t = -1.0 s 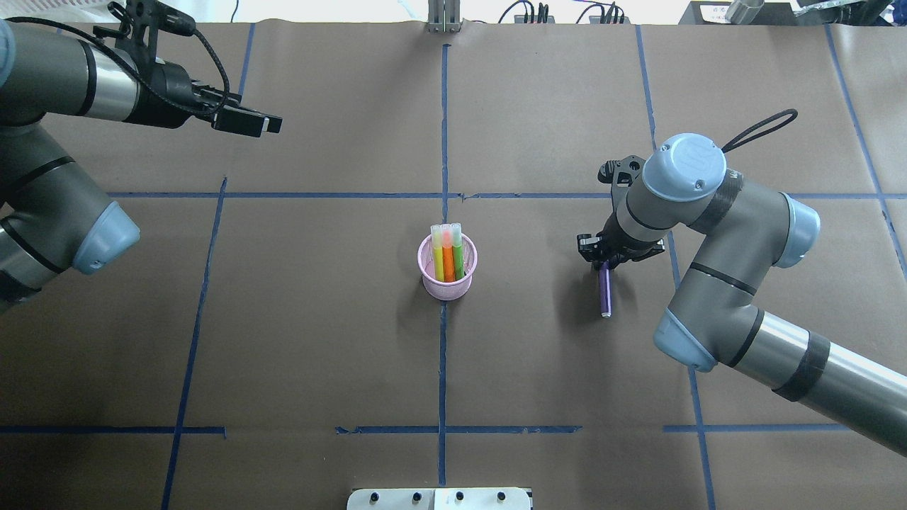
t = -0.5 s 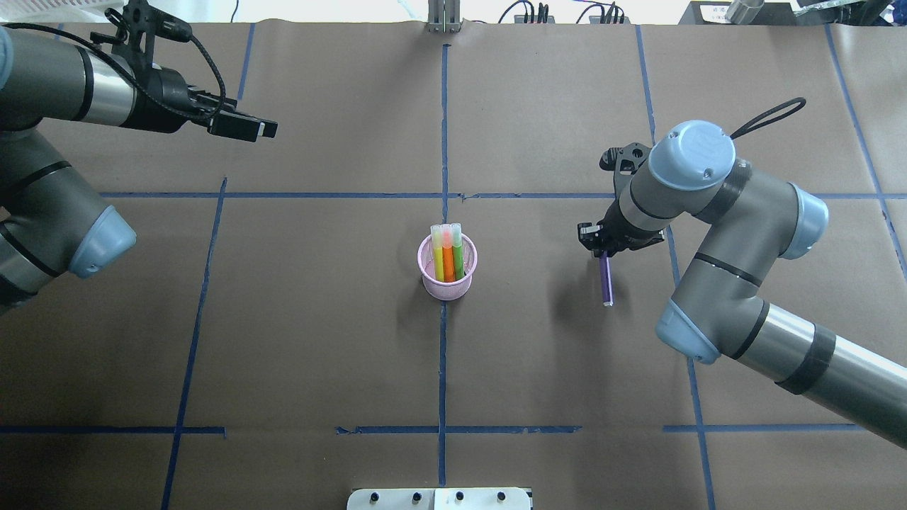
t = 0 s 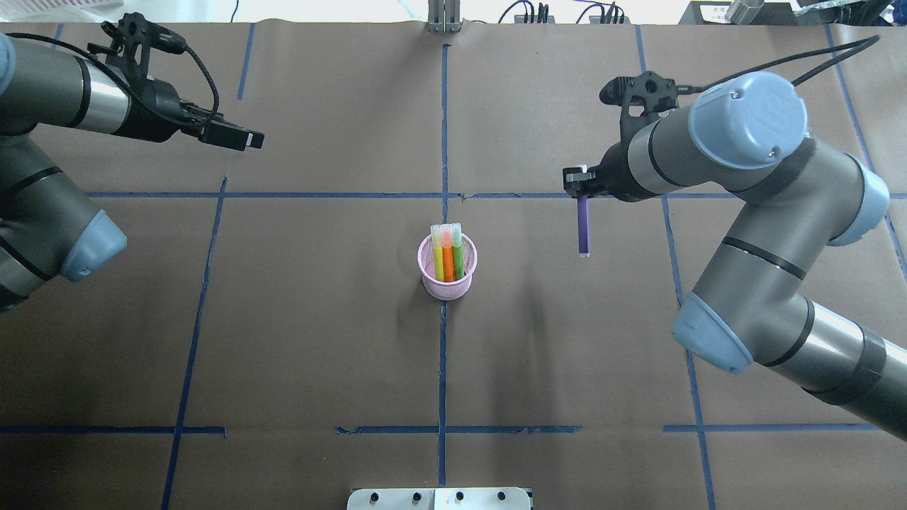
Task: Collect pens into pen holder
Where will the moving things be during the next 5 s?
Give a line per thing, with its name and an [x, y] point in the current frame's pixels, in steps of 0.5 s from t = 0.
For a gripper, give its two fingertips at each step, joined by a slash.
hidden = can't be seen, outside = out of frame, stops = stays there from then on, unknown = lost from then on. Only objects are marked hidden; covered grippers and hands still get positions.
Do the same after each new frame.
purple highlighter pen: [582, 213] [511, 170] [459, 203] [451, 220] [449, 237] [445, 251] hidden hidden [446, 262] stops
robot's left gripper: [221, 120]/[259, 139] [162, 117]/[202, 137] [136, 122]/[176, 142] [128, 133]/[168, 153] [126, 137]/[166, 156] [125, 138]/[165, 157] [125, 139]/[165, 158] [104, 131]/[144, 147] [1, 104]/[48, 118] outside outside
robot's right gripper: [571, 189]/[582, 189] [500, 151]/[512, 150] [451, 183]/[463, 181] [444, 204]/[455, 201] [444, 223]/[455, 220] [435, 231]/[451, 225] [398, 239]/[454, 221] [411, 216]/[471, 195] [557, 156]/[615, 141] [763, 154]/[816, 140] outside

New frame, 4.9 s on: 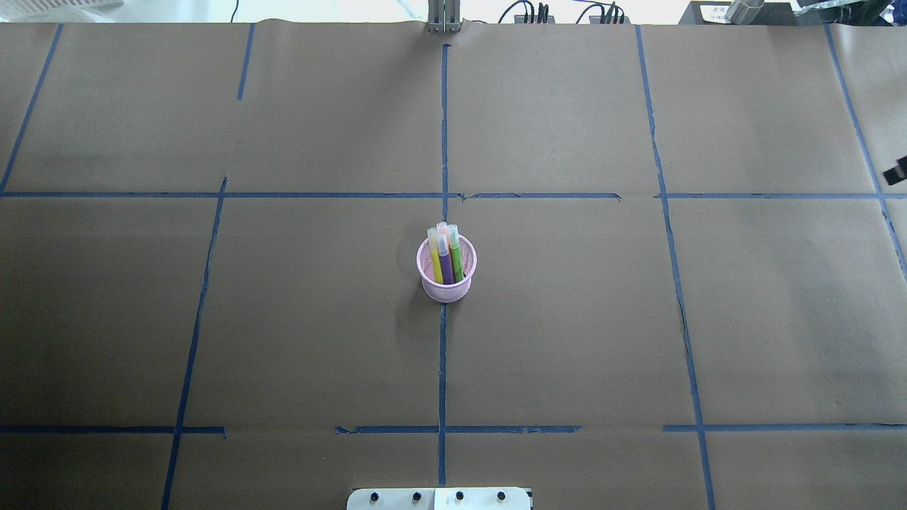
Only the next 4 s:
robot's right gripper: [895, 182]/outside outside outside outside outside stops

